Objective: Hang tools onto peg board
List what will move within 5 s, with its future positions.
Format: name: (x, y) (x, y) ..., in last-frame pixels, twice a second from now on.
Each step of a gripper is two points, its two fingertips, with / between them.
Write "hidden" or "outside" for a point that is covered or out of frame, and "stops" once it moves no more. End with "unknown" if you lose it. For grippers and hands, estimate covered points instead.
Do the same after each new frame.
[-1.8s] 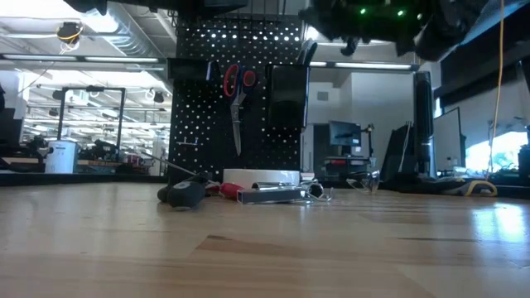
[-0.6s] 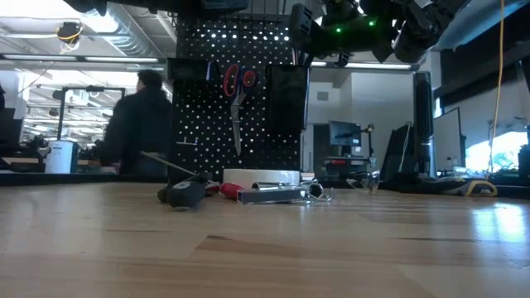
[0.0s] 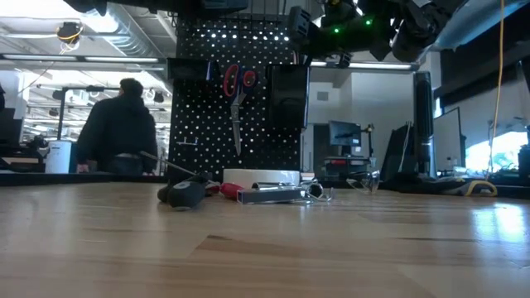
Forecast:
tool with thick black handle: (188, 194) (188, 194) (188, 194) (188, 194) (188, 194) (188, 194) (188, 194) (188, 194) (189, 194) (196, 194) (200, 195)
robot's left gripper: (246, 5)/(247, 5) (246, 7)/(246, 7) (246, 8)/(246, 7) (246, 8)/(246, 8) (244, 24)/(244, 24) (222, 79)/(222, 79) (194, 142)/(193, 145) (183, 183)/(170, 193) (189, 183)/(171, 194) (179, 194)/(164, 201) (153, 191)/(134, 196)
robot's right gripper: (290, 45)/(293, 47) (287, 46)/(293, 49) (287, 28)/(295, 34) outside/(291, 1) (301, 76)/(296, 80) (321, 115)/(315, 118) (317, 107)/(311, 110) stops

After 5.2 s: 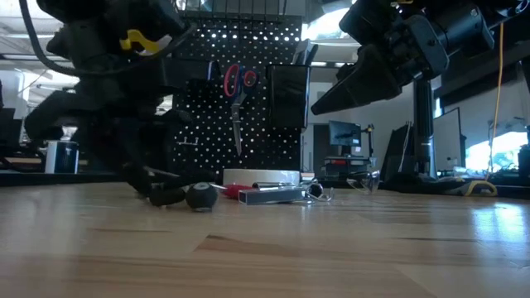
black-handled pliers: (172, 188) (174, 188) (177, 188) (156, 146) (174, 79) (197, 23) hidden hidden hidden hidden hidden
tool with thick black handle: (201, 195) (205, 195) (222, 193) stops
robot's left gripper: (169, 186)/(149, 191) (165, 198)/(151, 202) (157, 195)/(149, 198) (125, 159)/(115, 159) (156, 100)/(149, 99) (206, 16)/(204, 15) outside outside outside outside outside
robot's right gripper: (317, 108)/(312, 111) (317, 109)/(312, 112) (317, 109)/(312, 112) (317, 109)/(312, 112) (318, 109)/(312, 112) (313, 92)/(309, 96) outside outside outside outside outside

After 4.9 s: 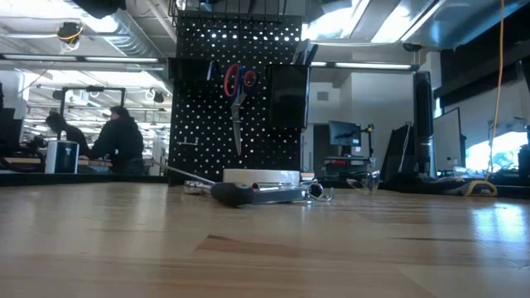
black-handled pliers: hidden (270, 2) (304, 3) (302, 25) (294, 46) (294, 63) (295, 72) stops
robot's left gripper: outside outside outside (218, 3)/(225, 0) (219, 3)/(226, 0) (218, 4)/(226, 1) (218, 4)/(226, 2) (218, 10)/(225, 8) (236, 20)/(240, 16) (257, 62)/(259, 61) (267, 114)/(267, 112)
robot's right gripper: outside outside outside (291, 5)/(294, 7) (280, 31)/(283, 32) (276, 46)/(280, 48) (281, 35)/(291, 39) outside/(306, 7) (345, 74)/(340, 79) (334, 99)/(332, 101) (337, 105)/(336, 106)

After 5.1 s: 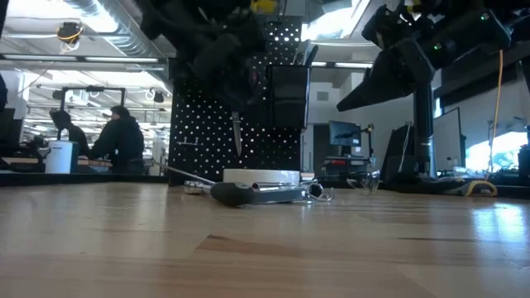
metal double peg hook: (316, 191) (316, 191) (316, 191) (316, 191) (317, 185) (323, 185) (323, 164) (325, 156) (319, 107) (315, 94) (312, 87)
robot's left gripper: (265, 125)/(264, 123) (245, 167)/(244, 166) (236, 172)/(235, 172) (239, 172)/(238, 173) (239, 172)/(238, 173) (239, 172)/(238, 173) (238, 171)/(237, 172) (239, 148)/(238, 146) (277, 83)/(282, 70) (297, 90)/(306, 77) (300, 88)/(307, 78)
robot's right gripper: (338, 107)/(337, 108) (341, 117)/(337, 117) (324, 177)/(314, 167) (321, 189)/(312, 179) (316, 198)/(310, 190) (316, 194)/(315, 193) (316, 172)/(315, 172) (318, 166)/(318, 166) (313, 117)/(313, 117) (311, 102)/(311, 102) (306, 95)/(306, 95)

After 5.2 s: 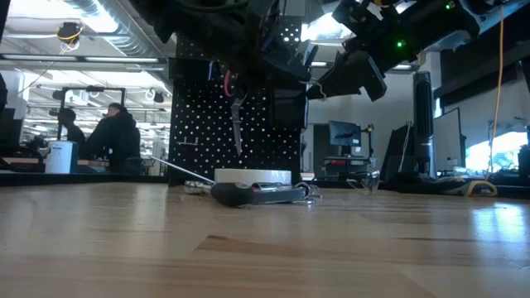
metal double peg hook: (311, 86) (308, 90) (305, 92) (295, 62) (261, 13) (215, 18) (202, 52) hidden hidden hidden hidden
robot's left gripper: (301, 87)/(305, 80) (300, 89)/(300, 89) (296, 93)/(296, 93) (295, 79)/(295, 79) (253, 4)/(253, 4) (208, 28)/(208, 28) (199, 57)/(199, 57) (200, 49)/(207, 49) (157, 56)/(158, 51) (166, 106)/(168, 102) (169, 134)/(171, 134)
robot's right gripper: (306, 95)/(306, 95) (308, 99)/(308, 98) (312, 88)/(314, 85) (379, 75)/(372, 75) (376, 111)/(371, 110) (371, 113)/(369, 111) (371, 113)/(369, 111) (371, 113)/(369, 110) (371, 112)/(369, 110) (371, 112)/(368, 110) (365, 108)/(361, 105)

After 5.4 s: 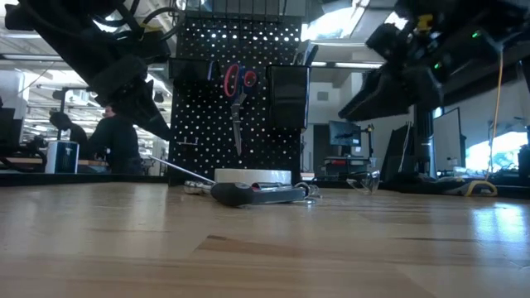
small metal peg hook: (312, 191) (312, 191) (312, 191) (316, 191) (314, 171) (269, 94) hidden hidden hidden hidden hidden
robot's right gripper: (345, 119)/(338, 116) (317, 169)/(308, 161) (312, 198)/(300, 189) (310, 198)/(306, 195) (306, 172)/(303, 169) (263, 92)/(262, 90) (216, 7)/(219, 8) (195, 39)/(199, 38) (199, 51)/(206, 49) (193, 22)/(206, 21) (285, 16)/(281, 25)

